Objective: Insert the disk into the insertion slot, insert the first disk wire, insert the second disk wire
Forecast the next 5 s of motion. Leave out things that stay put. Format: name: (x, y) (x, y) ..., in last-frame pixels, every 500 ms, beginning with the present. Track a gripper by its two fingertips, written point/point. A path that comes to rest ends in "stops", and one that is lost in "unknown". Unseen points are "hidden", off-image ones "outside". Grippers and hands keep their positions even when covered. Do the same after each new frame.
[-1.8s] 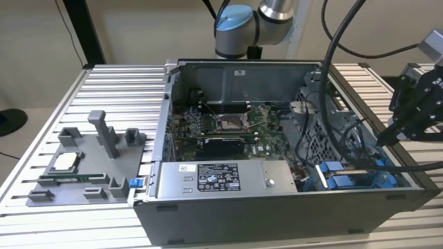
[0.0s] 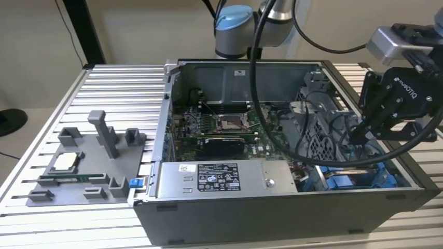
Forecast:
gripper: (356, 139)/(356, 139) (361, 141)/(361, 141) (363, 145)/(363, 145) (363, 147)/(363, 147) (365, 149)/(365, 149) (363, 152)/(363, 152) (362, 154)/(362, 154) stops

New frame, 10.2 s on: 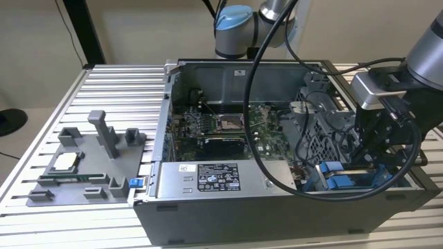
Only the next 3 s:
gripper: (358, 159)/(358, 159) (357, 159)/(357, 159) (356, 161)/(356, 161) (355, 162)/(355, 162) (347, 138)/(372, 181) (350, 133)/(376, 175) (355, 124)/(383, 167)

